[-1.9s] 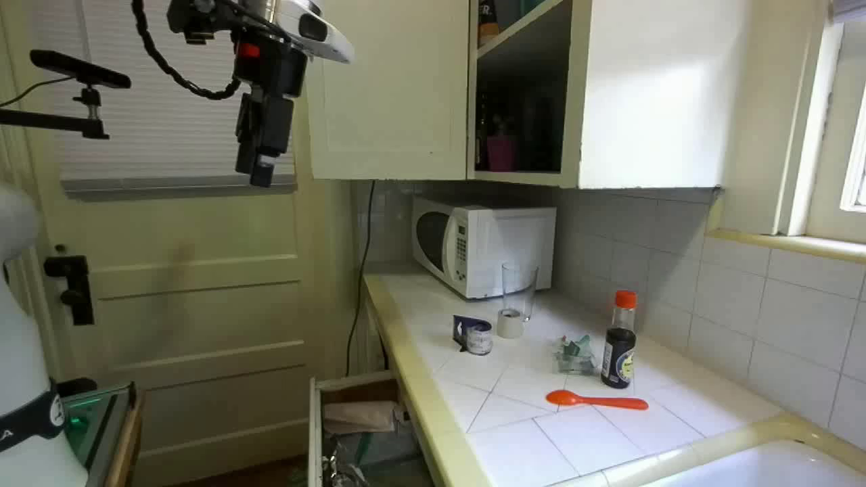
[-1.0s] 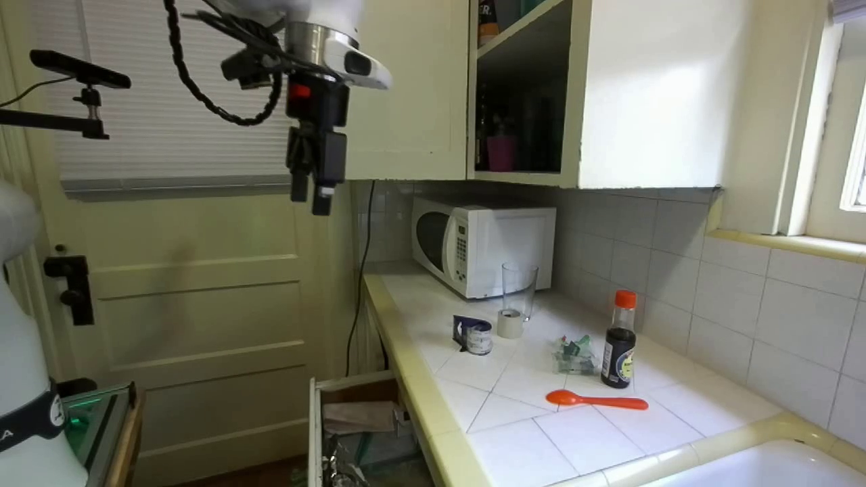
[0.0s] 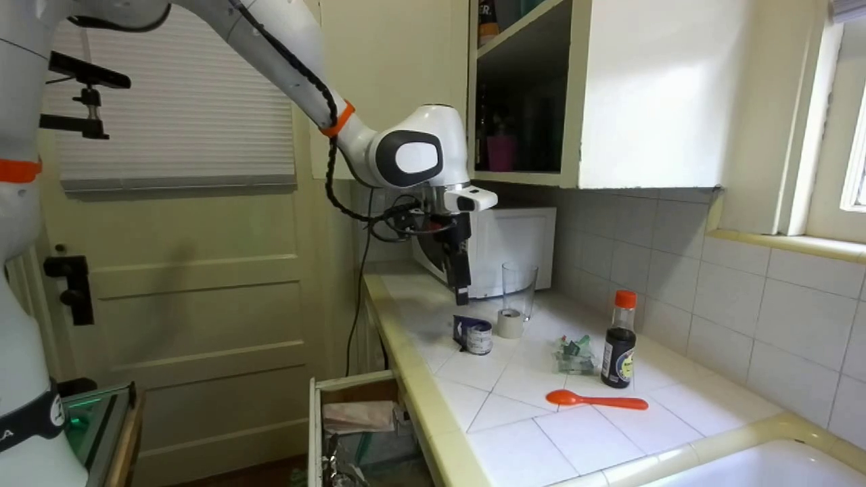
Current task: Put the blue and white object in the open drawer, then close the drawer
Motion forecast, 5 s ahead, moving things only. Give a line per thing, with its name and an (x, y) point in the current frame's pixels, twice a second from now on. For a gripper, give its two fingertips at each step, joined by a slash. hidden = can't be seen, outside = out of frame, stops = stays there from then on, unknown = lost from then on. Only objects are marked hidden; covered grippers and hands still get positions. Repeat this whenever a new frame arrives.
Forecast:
blue and white package: (472, 335) (473, 335) (474, 334) (468, 334) (461, 334) (451, 333) (382, 316) (297, 316) (265, 333) (247, 395) (234, 435)
gripper: (461, 305)/(451, 289) (480, 329)/(474, 311) (481, 335)/(476, 317) (481, 342)/(476, 323) (484, 345)/(481, 333) (464, 341)/(459, 329) (405, 325)/(393, 309) (286, 336)/(286, 312) (289, 336)/(288, 312) (281, 407)/(286, 376) (251, 456)/(248, 425)

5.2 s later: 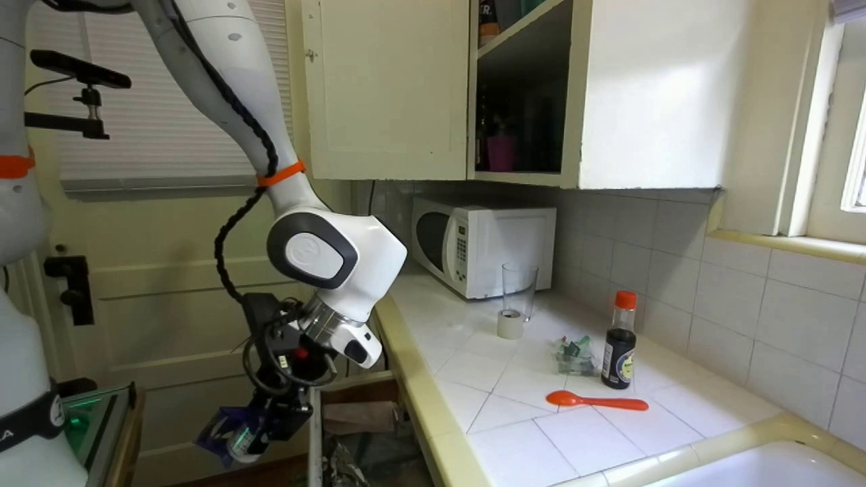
blue and white package: (231, 437) (272, 444) (291, 452) (338, 442) (359, 450) (344, 474) (341, 479) (353, 467) (367, 450) (366, 461) (374, 467)
gripper: (254, 452)/(246, 423) (296, 452)/(281, 429) (314, 451)/(287, 439) (352, 438)/(316, 442) (388, 440)/(356, 455) (359, 479)/outside (360, 481)/outside (367, 471)/(333, 484) (388, 434)/(359, 448) (381, 461)/(351, 474) (393, 449)/(350, 469)

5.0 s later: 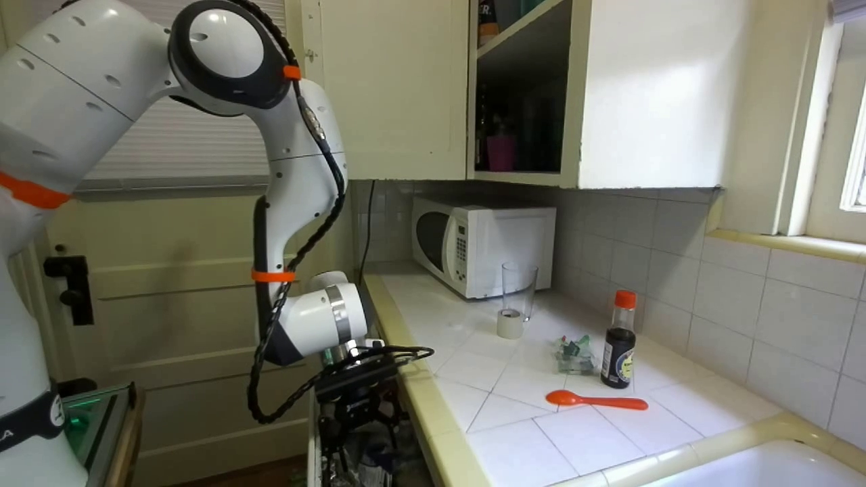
gripper: (393, 449)/(350, 469) (371, 430)/(324, 449) (353, 397)/(305, 415) (319, 420)/(266, 430) (325, 431)/(282, 428) (314, 454)/(280, 442) (339, 439)/(316, 416) (277, 470)/(265, 427) (259, 478)/(259, 433) (292, 485)/(290, 448) (295, 484)/(292, 448)

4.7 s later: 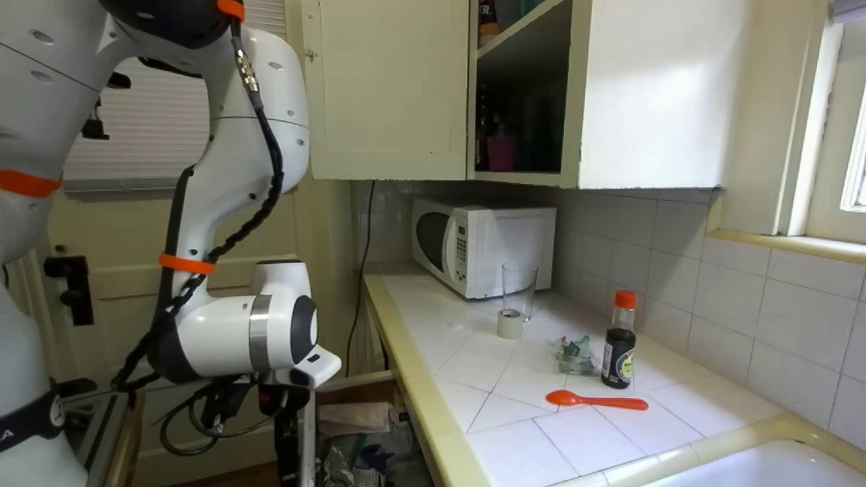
cream wooden drawer: (363, 437) (382, 435) (401, 433) (407, 432) (405, 432) (405, 432) (405, 432) (405, 432) (408, 432) stops
gripper: (290, 486)/(287, 450) (301, 481)/(301, 445) (384, 456)/(374, 427) (406, 467)/(394, 441) (380, 442)/(371, 413) (343, 445)/(337, 413) (375, 424)/(368, 397) (372, 451)/(367, 421) (355, 467)/(349, 436) (382, 476)/(375, 447) (412, 481)/(404, 453)

